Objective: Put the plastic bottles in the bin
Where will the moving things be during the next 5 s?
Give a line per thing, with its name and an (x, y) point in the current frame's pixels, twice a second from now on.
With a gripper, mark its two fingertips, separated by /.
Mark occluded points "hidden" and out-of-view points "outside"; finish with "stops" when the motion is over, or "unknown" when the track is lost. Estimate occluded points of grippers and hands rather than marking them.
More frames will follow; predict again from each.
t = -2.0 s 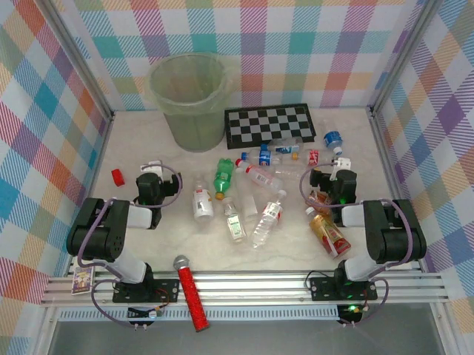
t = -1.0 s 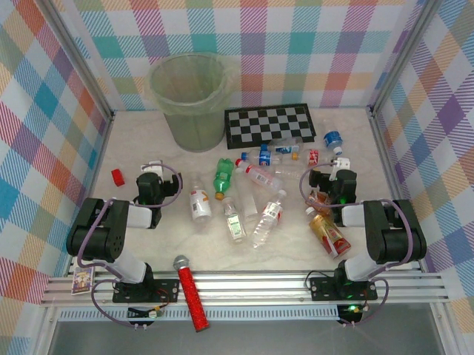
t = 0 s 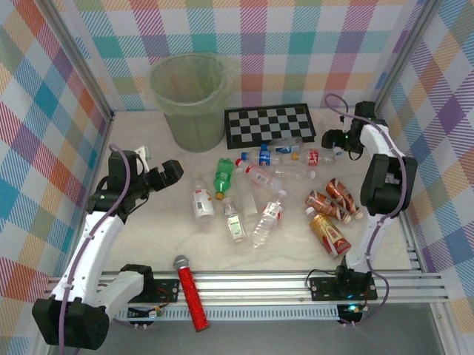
clear bottle with blue label and white cap: (332, 137) (334, 131) (337, 125) (292, 137) (240, 161) (233, 161) (221, 133) (186, 77) (178, 70) (186, 91) hidden
robot's left gripper: (158, 178)/(180, 168) (162, 180)/(183, 169) (166, 176)/(185, 164) (189, 155)/(200, 142) (217, 158)/(229, 145) (226, 161)/(233, 153) (215, 132)/(221, 124) (171, 70)/(180, 63) (170, 67)/(181, 62) (179, 87)/(194, 85) (177, 87)/(199, 84)
robot's right gripper: (326, 145)/(346, 148) (324, 144)/(340, 147) (332, 140)/(343, 142) (303, 143)/(313, 144) (245, 180)/(253, 178) (237, 178)/(244, 176) (247, 165)/(262, 163) (295, 179)/(317, 187) (311, 187)/(333, 199) (328, 187)/(352, 205) (327, 204)/(352, 220)

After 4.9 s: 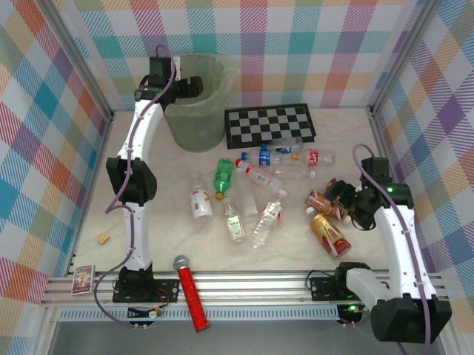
gold and red tea bottle: (328, 233) (328, 233) (331, 236) (322, 239) (306, 217) (273, 174) (261, 171) (258, 167) (255, 152) (235, 90) (192, 51)
robot's left gripper: (177, 87)/(198, 85) (168, 68)/(194, 66) (169, 111)/(194, 111) (177, 151)/(198, 145) (194, 155)/(212, 151) (233, 172)/(250, 179) (243, 175)/(261, 183) (248, 176)/(261, 181) (245, 171)/(256, 175) (226, 99)/(240, 103) (174, 65)/(189, 66)
robot's right gripper: (330, 198)/(353, 216) (310, 220)/(337, 229) (312, 228)/(340, 235) (312, 229)/(330, 233) (298, 201)/(312, 209) (269, 158)/(278, 167) (260, 156)/(268, 165) (258, 153)/(265, 161) (272, 144)/(286, 159) (303, 182)/(325, 196) (308, 192)/(332, 204)

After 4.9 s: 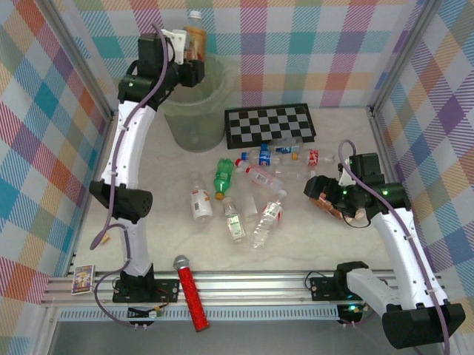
gold and red tea bottle: (193, 48) (185, 63) (187, 81) (189, 100) hidden (189, 104) stops
brown coffee bottle: (344, 198) (344, 198) (344, 198) (344, 198) (344, 198) (344, 198) (345, 195) (346, 193) (350, 188) (317, 163) (267, 169)
brown coffee bottle: (330, 205) (330, 205) (330, 205) (330, 205) (330, 205) (330, 205) (329, 206) (326, 212) (323, 222) stops
robot's left gripper: (184, 64)/(199, 66) (168, 81)/(182, 81) (171, 84)/(190, 84) (174, 81)/(194, 80) (155, 75)/(180, 72) (170, 146)/(195, 143) (186, 181)/(208, 178) (188, 180)/(211, 176) (190, 178)/(212, 174) (214, 178)/(234, 179) (242, 180)/(259, 185)
robot's right gripper: (308, 191)/(332, 203) (309, 193)/(333, 205) (308, 194)/(332, 206) (318, 189)/(341, 204) (347, 174)/(356, 202) (358, 180)/(353, 201) (354, 184)/(350, 202) (349, 190)/(345, 204) (353, 184)/(350, 195) (331, 148)/(336, 158) (257, 168)/(265, 173)

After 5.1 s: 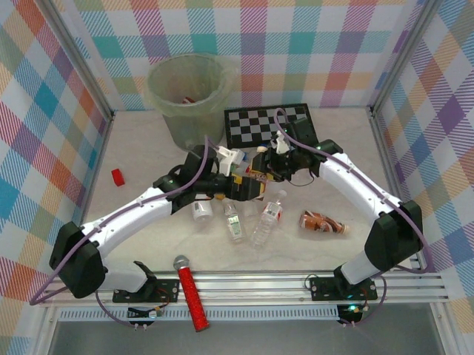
brown coffee bottle: (256, 172) (253, 169) (252, 168) (239, 132) (207, 76) (183, 56) (184, 67) hidden hidden hidden hidden
robot's left gripper: (246, 183)/(263, 188) (246, 183)/(260, 186) (247, 184)/(257, 185) (236, 156)/(246, 157) (200, 87)/(211, 86) (181, 68)/(192, 64) (184, 83)/(195, 79) (183, 91)/(201, 85) (180, 84)/(200, 79) (175, 71)/(201, 71) (184, 129)/(210, 135)
robot's right gripper: (252, 169)/(260, 174) (247, 164)/(255, 170) (247, 161)/(261, 172) (288, 157)/(305, 170) (294, 181)/(313, 195) (298, 189)/(318, 202) (301, 194)/(322, 206) (309, 193)/(331, 210) (320, 207)/(339, 231) (335, 217)/(338, 244) (334, 210)/(335, 236)

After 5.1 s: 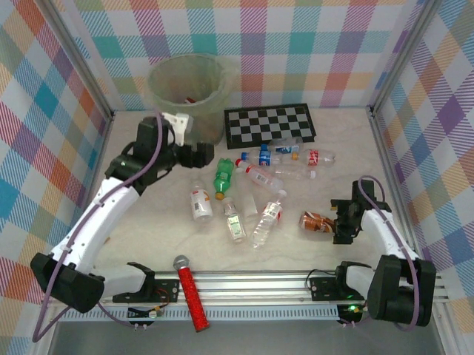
brown coffee bottle: (323, 223) (323, 223) (324, 221) (315, 204) (277, 176) (259, 175) (259, 172) (243, 145) (227, 118) (204, 74) (193, 66)
robot's left gripper: (186, 143)/(211, 148) (188, 177)/(212, 178) (187, 175)/(211, 176) (199, 172)/(220, 172) (234, 184)/(252, 188) (249, 183)/(266, 187) (256, 183)/(266, 186) (256, 183)/(266, 185) (238, 144)/(248, 146) (197, 88)/(207, 87) (188, 76)/(199, 73)
robot's right gripper: (332, 211)/(334, 236) (331, 216)/(333, 236) (332, 225)/(333, 235) (334, 197)/(337, 207) (280, 159)/(286, 163) (257, 161)/(263, 164) (256, 159)/(263, 162) (268, 156)/(286, 163) (290, 163)/(311, 174) (299, 179)/(321, 191) (304, 189)/(325, 202)

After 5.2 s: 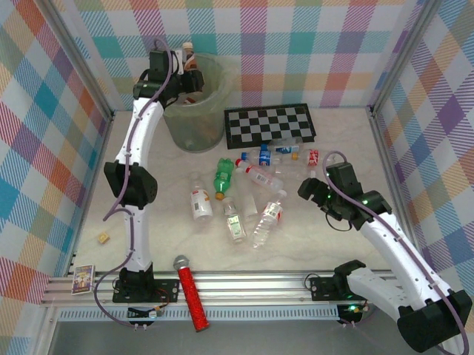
brown coffee bottle: (191, 69) (185, 80) hidden hidden hidden hidden hidden hidden hidden hidden hidden
robot's left gripper: (187, 81)/(198, 79) (180, 93)/(191, 91) (179, 97)/(197, 94) (179, 95)/(198, 92) (168, 72)/(193, 72) (176, 110)/(203, 114) (184, 168)/(208, 168) (182, 172)/(206, 171) (182, 171)/(206, 171) (184, 168)/(208, 169) (219, 169)/(239, 175)
robot's right gripper: (304, 190)/(326, 204) (304, 193)/(326, 207) (305, 191)/(327, 207) (308, 181)/(329, 199) (333, 171)/(343, 197) (336, 158)/(340, 183) (328, 146)/(332, 169) (325, 149)/(328, 169) (326, 152)/(328, 167) (337, 144)/(339, 159) (309, 142)/(321, 152)

